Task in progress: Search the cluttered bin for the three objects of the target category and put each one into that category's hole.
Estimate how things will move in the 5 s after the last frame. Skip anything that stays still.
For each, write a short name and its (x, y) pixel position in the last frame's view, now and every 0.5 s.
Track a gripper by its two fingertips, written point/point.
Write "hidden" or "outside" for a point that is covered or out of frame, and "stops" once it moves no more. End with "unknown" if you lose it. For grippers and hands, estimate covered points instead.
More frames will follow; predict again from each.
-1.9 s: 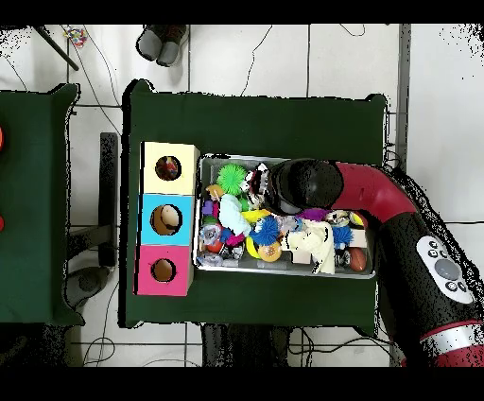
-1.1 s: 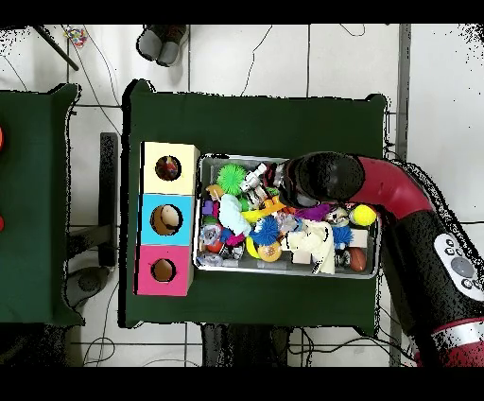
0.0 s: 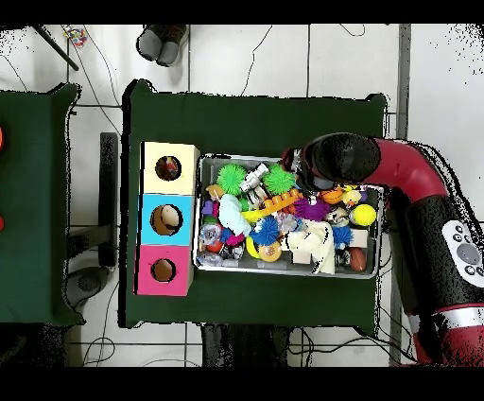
orange ridged toy piece: (280, 203) (280, 203) (279, 205) hidden hidden hidden (296, 215) stops
gripper: (287, 163)/(301, 165) (266, 162)/(281, 163) (254, 178)/(268, 176) (251, 183)/(265, 181) (257, 188)/(270, 187) (268, 191)/(281, 191) (286, 192)/(299, 192) (298, 196)/(311, 196) (300, 198)/(313, 198) (292, 207)/(305, 207) (294, 210)/(307, 210)

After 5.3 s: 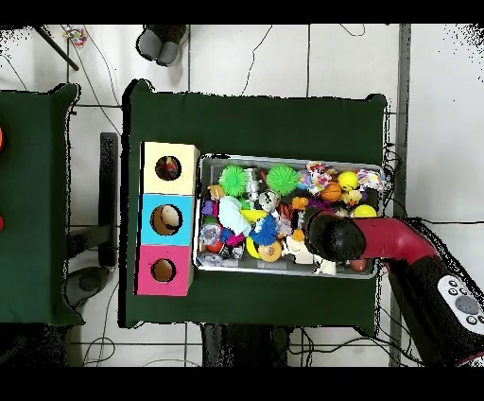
orange ridged toy piece: (299, 216) (296, 204) (295, 204) (296, 208) (297, 211) (294, 210) (294, 206) stops
gripper: (296, 212)/(309, 211) (299, 218)/(313, 217) (292, 215)/(306, 214) (272, 201)/(286, 200) (271, 200)/(284, 200) (288, 200)/(301, 201) (306, 200)/(320, 202) (312, 190)/(326, 192) (300, 181)/(315, 183) (292, 173)/(307, 174) (306, 162)/(321, 164)

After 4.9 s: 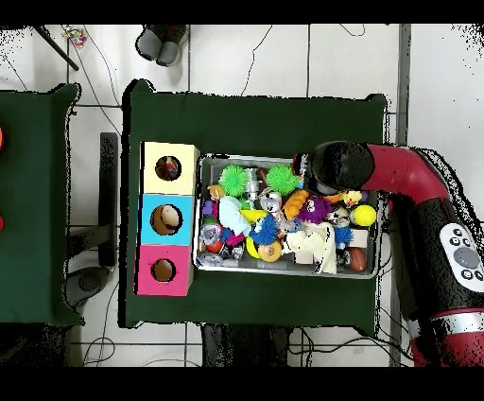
gripper: (300, 165)/(315, 167) (323, 157)/(338, 159) (330, 152)/(345, 155) (307, 153)/(323, 154) (293, 168)/(308, 168) (301, 197)/(316, 197) (308, 206)/(323, 206) (284, 201)/(299, 200) (258, 196)/(273, 194) (271, 188)/(286, 187) (299, 181)/(313, 182)

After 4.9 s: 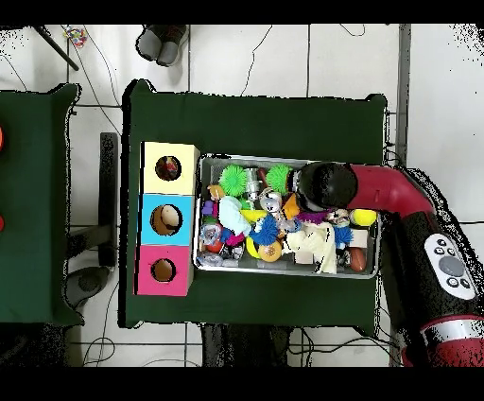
polka-dot wrapped candy: hidden (318, 176) (321, 180) (324, 185) (326, 187) (328, 186) (328, 185) (327, 184) (325, 182) (325, 179) hidden
gripper: (294, 181)/(309, 182) (307, 177)/(322, 178) (298, 185)/(312, 185) (303, 188)/(317, 188) (303, 190)/(317, 191) (319, 199)/(329, 200) (327, 199)/(327, 199) (327, 199)/(327, 199) (330, 195)/(330, 195) (327, 177)/(327, 177) (299, 174)/(299, 174)

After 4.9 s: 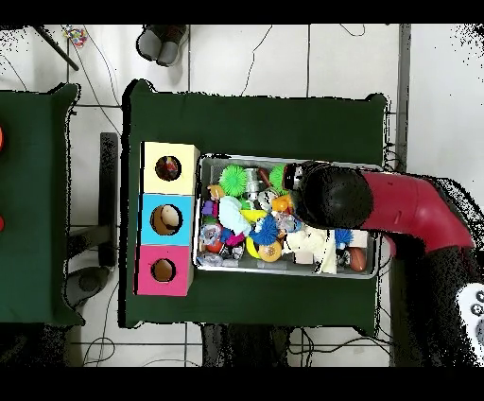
gripper: (309, 172)/(309, 172) (283, 183)/(288, 184) (276, 189)/(291, 189) (284, 189)/(299, 190) (300, 183)/(316, 185) (300, 172)/(317, 174) (302, 159)/(318, 162) (306, 153)/(321, 156) (304, 155)/(319, 158) (310, 163)/(324, 166) (321, 174)/(334, 178)

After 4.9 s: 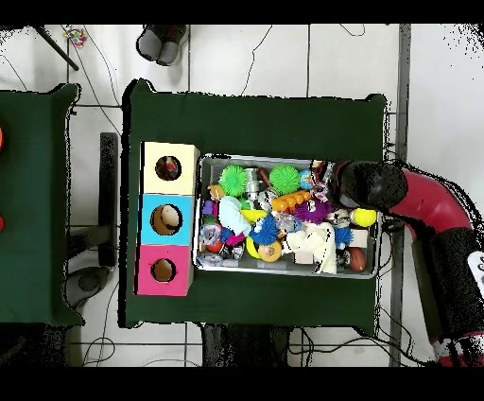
polka-dot wrapped candy: (325, 179) (325, 179) (322, 178) (322, 180) (326, 186) (326, 187) (326, 187) (327, 188) (333, 182) (345, 177) (308, 165)
gripper: (319, 171)/(332, 175) (320, 179)/(333, 182) (307, 176)/(321, 178) (307, 177)/(320, 179) (308, 188)/(321, 191) (304, 192)/(316, 193) (310, 195)/(310, 195) (312, 196)/(312, 196) (315, 200)/(315, 200) (325, 197)/(325, 197) (296, 186)/(296, 186)

